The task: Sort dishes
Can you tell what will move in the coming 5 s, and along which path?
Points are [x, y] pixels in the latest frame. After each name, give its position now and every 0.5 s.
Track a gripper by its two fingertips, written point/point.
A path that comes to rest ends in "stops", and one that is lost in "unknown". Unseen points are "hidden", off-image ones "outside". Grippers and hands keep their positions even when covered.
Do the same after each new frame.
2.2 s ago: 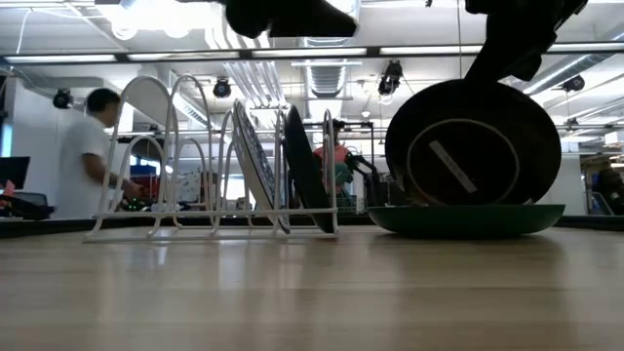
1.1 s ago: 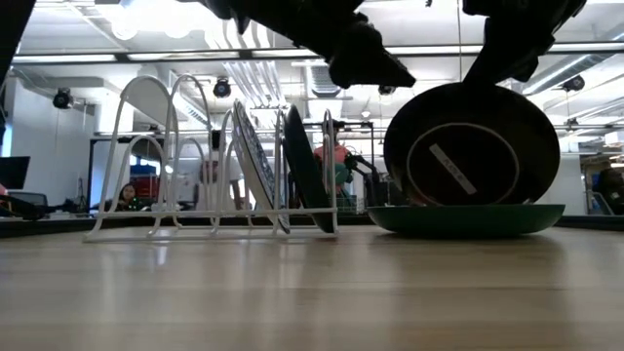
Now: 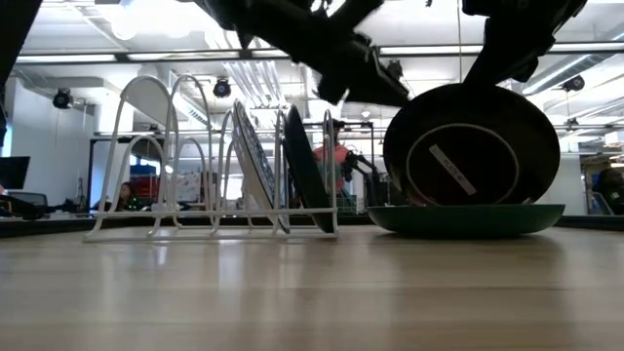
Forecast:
black plate with taped label: [471, 153] [472, 153] [472, 152] [470, 152] [469, 154] [470, 153] [471, 151] [475, 145] [474, 133] [460, 117] [439, 81]
robot's left gripper: [408, 100]/[411, 110] [433, 155]/[433, 167] [435, 169]/[435, 171] [431, 172]/[430, 174] [431, 172]/[431, 175] [430, 167]/[429, 173] [426, 133]/[422, 142] [400, 72]/[393, 77] outside outside outside
robot's right gripper: [460, 97]/[460, 97] [458, 95]/[458, 95] [461, 90]/[461, 96] [496, 122]/[491, 126] [488, 147]/[485, 145] [487, 143]/[486, 143] [486, 139]/[485, 139] [482, 127]/[483, 127] [472, 101]/[474, 103] [452, 79]/[454, 80] [441, 40]/[443, 42]

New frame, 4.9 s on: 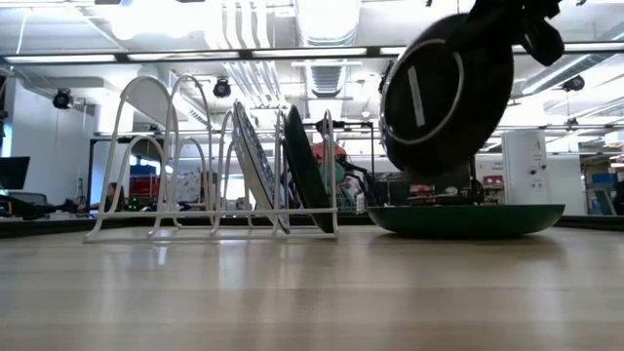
black plate with taped label: [447, 95] [408, 27] [350, 0] [282, 2] [230, 12] [212, 20] [209, 51] [209, 71] [212, 95] [214, 112] [206, 139]
robot's right gripper: [444, 52]/[445, 54] outside outside outside outside outside outside [210, 20]/[211, 21] [213, 46]/[214, 47] [214, 61]/[215, 61] [204, 88]/[205, 89]

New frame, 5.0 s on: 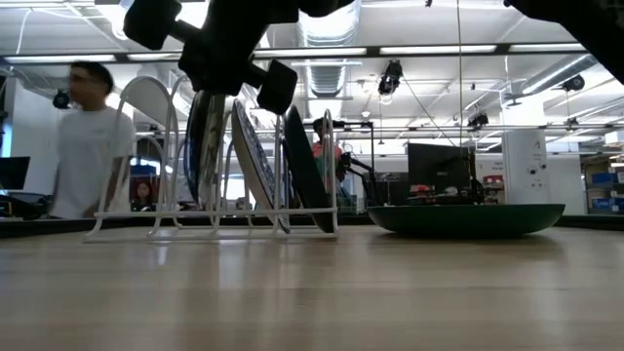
black plate with taped label: [206, 139] [208, 142] [209, 156] [210, 159] [212, 161] stops
robot's right gripper: [204, 88]/[205, 89] [205, 93]/[206, 94] [203, 108]/[204, 108] [204, 109]/[205, 110] [206, 112]/[207, 113] [205, 117]/[206, 117] [203, 116]/[211, 119] [198, 110]/[210, 116] [187, 101]/[214, 114] [179, 95]/[209, 111] [172, 88]/[203, 106]

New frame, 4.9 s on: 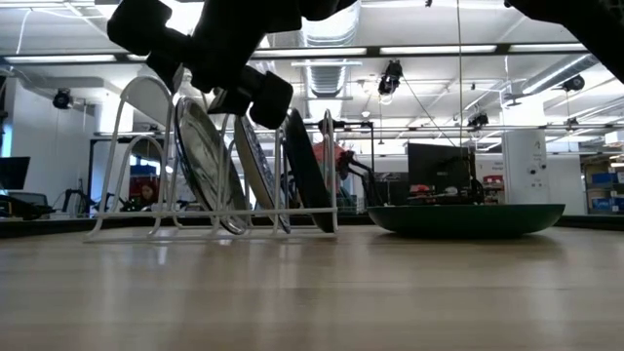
robot's left gripper: outside outside outside outside outside outside outside [338, 16]/outside [347, 6]/[350, 1] [364, 18]/[364, 17] [376, 30]/[376, 30]
robot's right gripper: [176, 91]/[206, 108] [163, 66]/[199, 89] [273, 15]/[308, 32] [354, 34]/[386, 41] [405, 34]/[431, 40] [471, 73]/[491, 79] [495, 137]/[513, 143] [497, 159]/[511, 161] [488, 198]/[498, 198] [470, 198]/[475, 199] [467, 203]/[468, 203]

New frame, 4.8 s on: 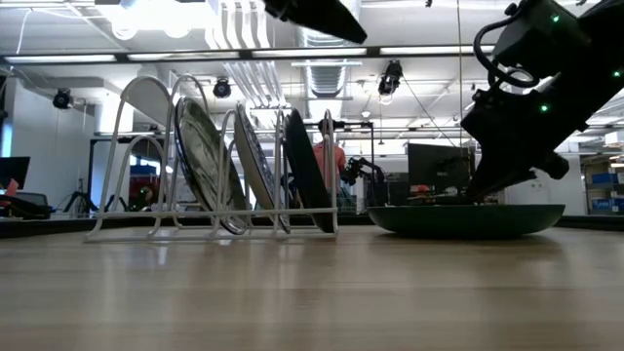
large green plate: [466, 220] [466, 220] [461, 221] [479, 223] [507, 225] [511, 225] [513, 225] [517, 226] stops
robot's left gripper: [364, 39]/[364, 39] [383, 39]/[383, 39] [406, 65]/[406, 65] [404, 78]/[404, 78] [396, 106]/[396, 106] [413, 173]/[413, 173] [448, 218]/[448, 218] [438, 232]/[438, 232] [436, 236]/[436, 236] [434, 239]/[434, 239] [432, 240]/[432, 240]
robot's right gripper: [468, 198]/[470, 198] [474, 214]/[474, 214] [472, 228]/[472, 228] [504, 232]/[504, 232] [544, 202]/[544, 202] [549, 185]/[549, 185] [554, 189]/[559, 188] [543, 205]/[559, 206] [554, 214]/[572, 215] [566, 213]/[584, 214] [558, 203]/[577, 205]

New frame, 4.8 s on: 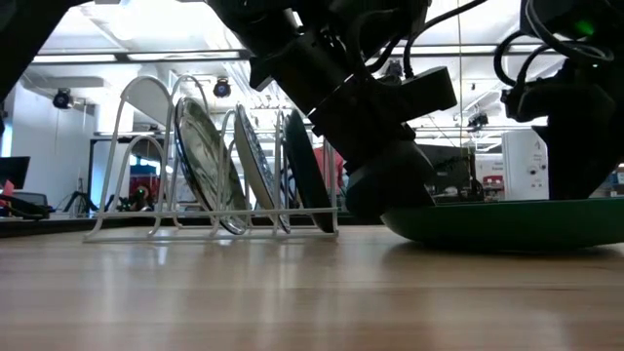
robot's left gripper: [432, 240]/[432, 240] [432, 240]/[432, 240] [430, 242]/[430, 242] [427, 244]/[427, 244] [429, 242]/[429, 242] [427, 243]/[427, 243] [435, 231]/[435, 231] [432, 228]/[432, 228] [425, 236]/[425, 236] [433, 237]/[433, 237] [443, 227]/[443, 227]
robot's right gripper: [559, 203]/[577, 205] [556, 202]/[575, 202] [546, 201]/[566, 203] [530, 208]/[550, 212] [542, 233]/[564, 239] [534, 235]/[542, 239] [538, 224]/[539, 224] [544, 218]/[545, 218] [551, 222]/[572, 233] [522, 221]/[545, 243] [513, 217]/[516, 220]

